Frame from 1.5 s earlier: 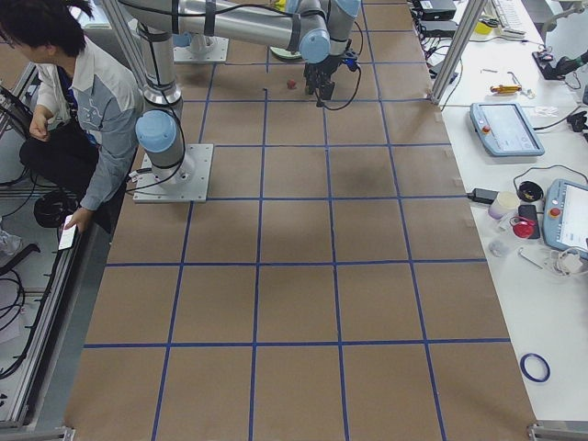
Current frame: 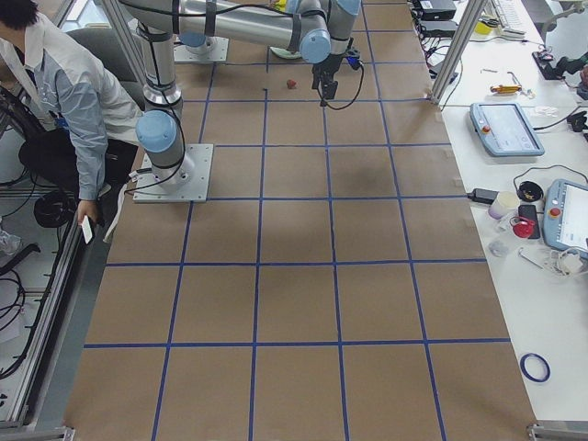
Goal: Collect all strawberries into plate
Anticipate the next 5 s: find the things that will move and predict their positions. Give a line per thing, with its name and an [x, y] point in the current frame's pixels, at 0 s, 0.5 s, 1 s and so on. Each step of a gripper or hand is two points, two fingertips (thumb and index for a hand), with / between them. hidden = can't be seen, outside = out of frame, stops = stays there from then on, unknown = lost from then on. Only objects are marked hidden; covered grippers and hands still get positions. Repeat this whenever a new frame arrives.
smartphone with white screen: [87, 229] [86, 227] [85, 225] [83, 224] [80, 224] [77, 224] [82, 223] [80, 224] [65, 229] stops
hand on the right: [80, 225]/[91, 228] [78, 223]/[89, 227] [77, 222]/[88, 225] [75, 220]/[86, 224] [73, 219]/[83, 223] [71, 218]/[80, 222] [77, 218]/[86, 222] [76, 220]/[85, 224] [60, 224]/[70, 228] [55, 225]/[66, 230] [55, 225]/[66, 230]
robot's left gripper: [295, 35]/[293, 39] [294, 31]/[292, 36] [302, 27]/[298, 38] [308, 36]/[307, 50] [305, 62]/[307, 74] [300, 76]/[301, 86] [297, 83]/[298, 86] [298, 80]/[298, 80] [298, 77]/[299, 80] [291, 75]/[293, 86] [289, 81]/[289, 85]

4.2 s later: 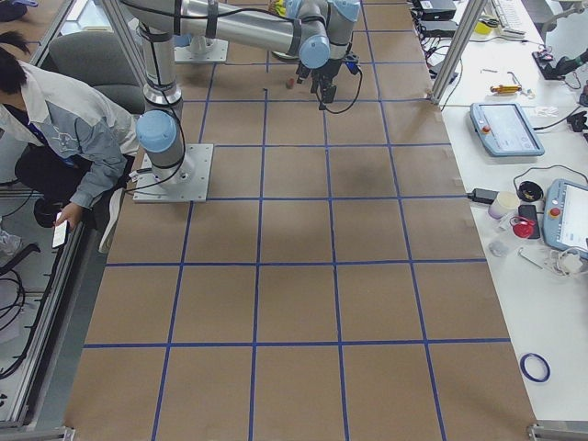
red strawberry: [291, 84] [290, 83] [289, 83] hidden hidden hidden hidden hidden hidden [293, 50] [293, 50]
smartphone with white screen: [61, 231] [61, 231] [61, 230] [58, 227] [54, 225] [42, 222] [31, 220] [26, 219] stops
hand on the left: outside outside outside outside outside outside [57, 198]/[63, 205] [55, 187]/[62, 194] [53, 169]/[59, 176] [52, 158]/[57, 165] [53, 159]/[57, 166]
hand on the right: [55, 225]/[65, 230] [55, 225]/[66, 230] [54, 224]/[65, 229] [52, 221]/[62, 229] [50, 218]/[59, 228] [41, 217]/[50, 227] [33, 216]/[41, 226] [30, 216]/[37, 226] stops
robot's left gripper: [297, 76]/[298, 82] [290, 76]/[291, 87] [289, 80]/[290, 84] [298, 59]/[297, 63] [294, 38]/[292, 43] [290, 36]/[289, 40] [299, 27]/[295, 38] [317, 7]/[315, 21] outside/[321, 4] outside outside/[317, 3]
robot's right gripper: [313, 94]/[321, 110] [313, 94]/[321, 110] [314, 96]/[322, 112] [315, 96]/[322, 112] [315, 96]/[323, 112] [316, 97]/[324, 112] [317, 97]/[325, 113] [318, 93]/[326, 109] [322, 79]/[326, 96] [316, 56]/[319, 73] [314, 53]/[317, 70]

